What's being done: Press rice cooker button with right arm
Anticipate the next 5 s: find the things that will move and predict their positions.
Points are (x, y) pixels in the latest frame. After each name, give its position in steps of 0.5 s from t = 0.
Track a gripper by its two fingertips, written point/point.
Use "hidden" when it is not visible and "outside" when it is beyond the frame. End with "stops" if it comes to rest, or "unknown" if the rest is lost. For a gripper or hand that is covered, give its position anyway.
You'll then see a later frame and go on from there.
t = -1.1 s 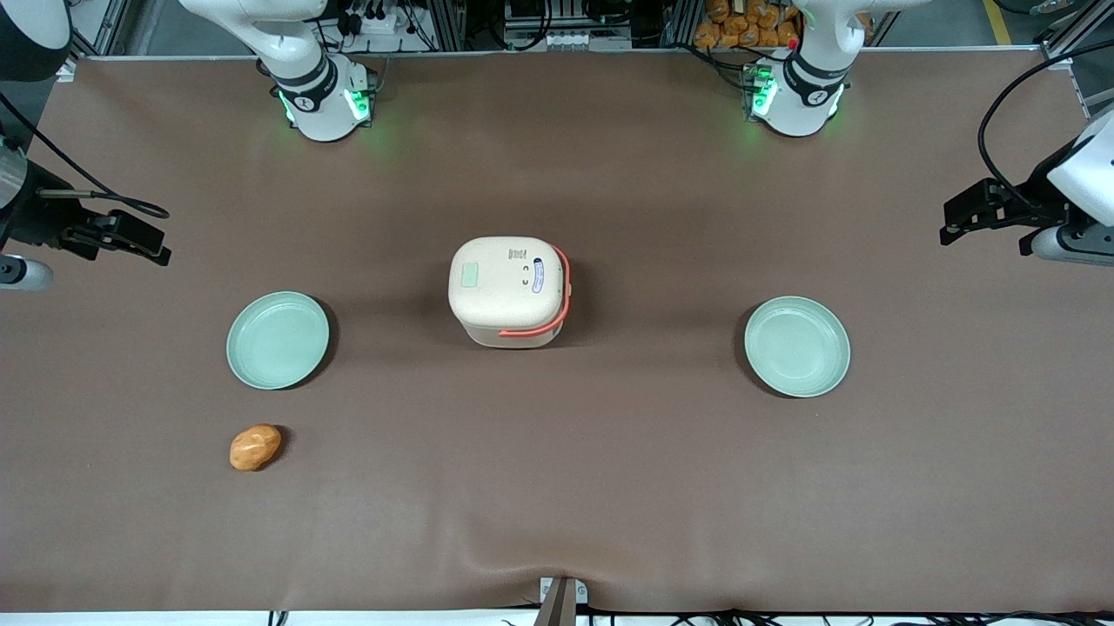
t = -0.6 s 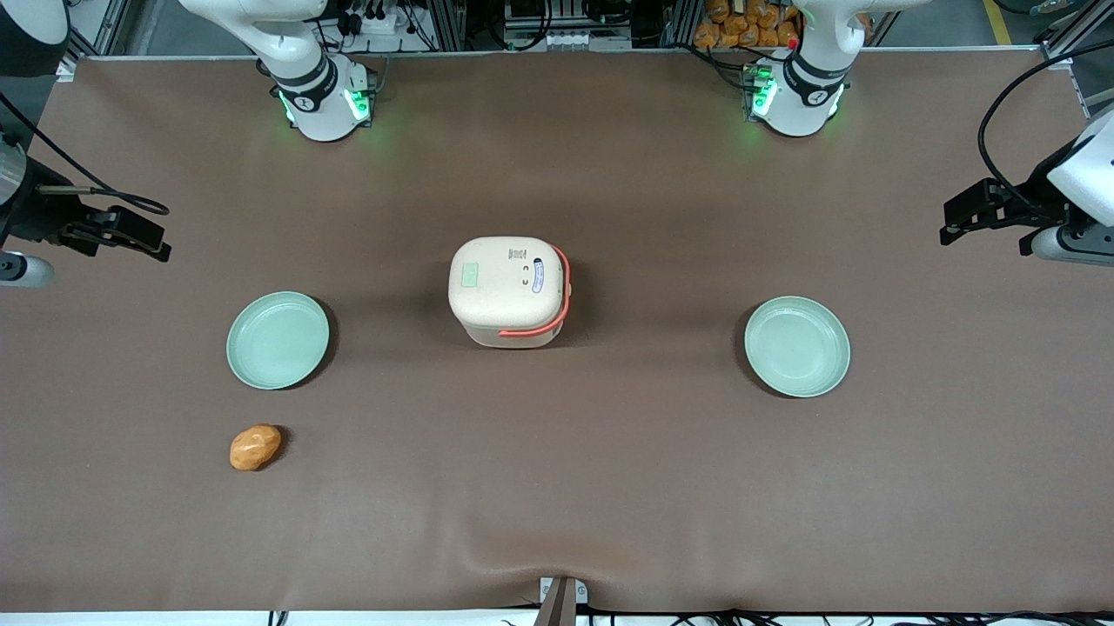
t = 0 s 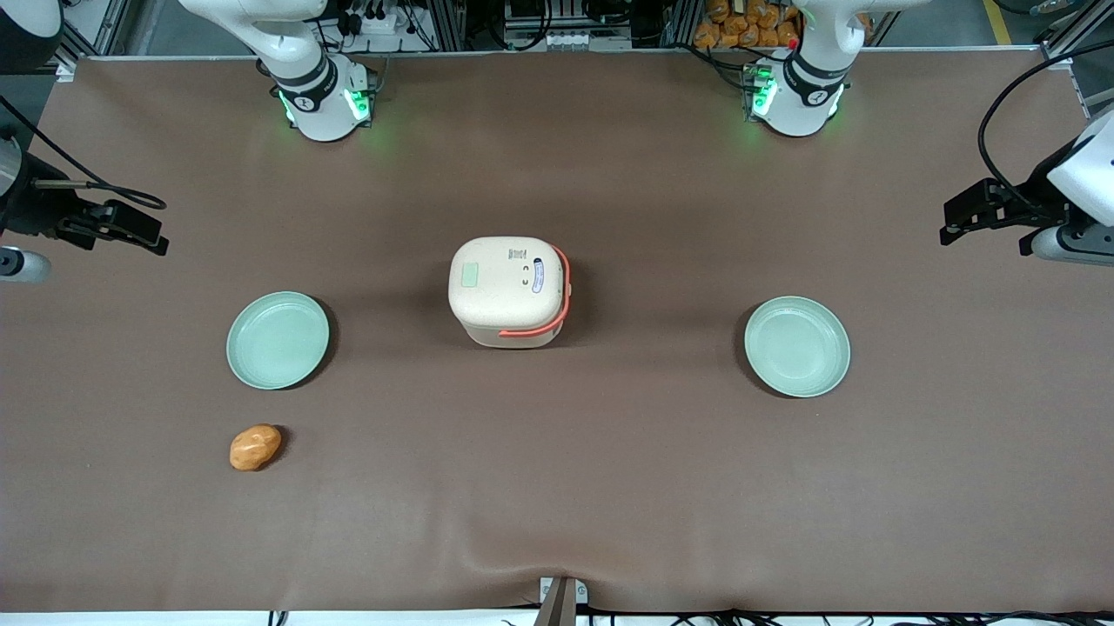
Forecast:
white rice cooker lid: (507, 283) (507, 283) (507, 283) (507, 283) (507, 283) (507, 283) (507, 283) (507, 283) (507, 283) (511, 279) (523, 267)
gripper: (97, 243)/(164, 248) (97, 241)/(164, 246) (163, 240)/(232, 235) (283, 253)/(346, 238) (412, 260)/(428, 257) (450, 261)/(451, 261) (462, 270)/(463, 270) (464, 273)/(465, 273) (466, 274)/(466, 274) (465, 275)/(468, 274) (439, 271)/(481, 264)

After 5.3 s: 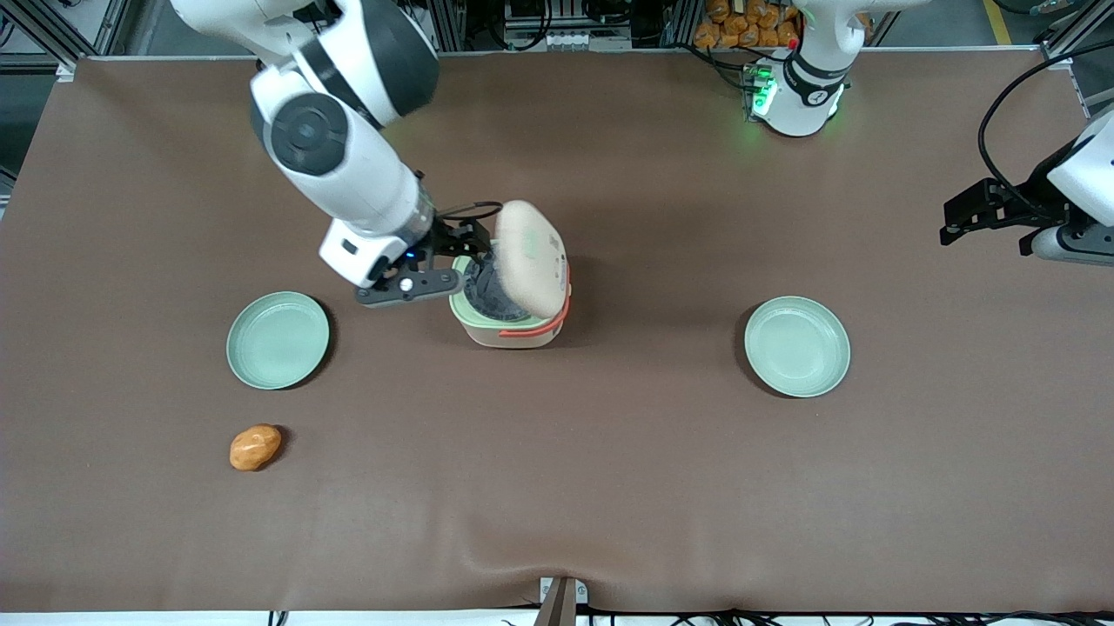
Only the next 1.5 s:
gripper: (419, 268)/(477, 258) (339, 270)/(401, 264) (210, 246)/(274, 252) (99, 252)/(169, 253)

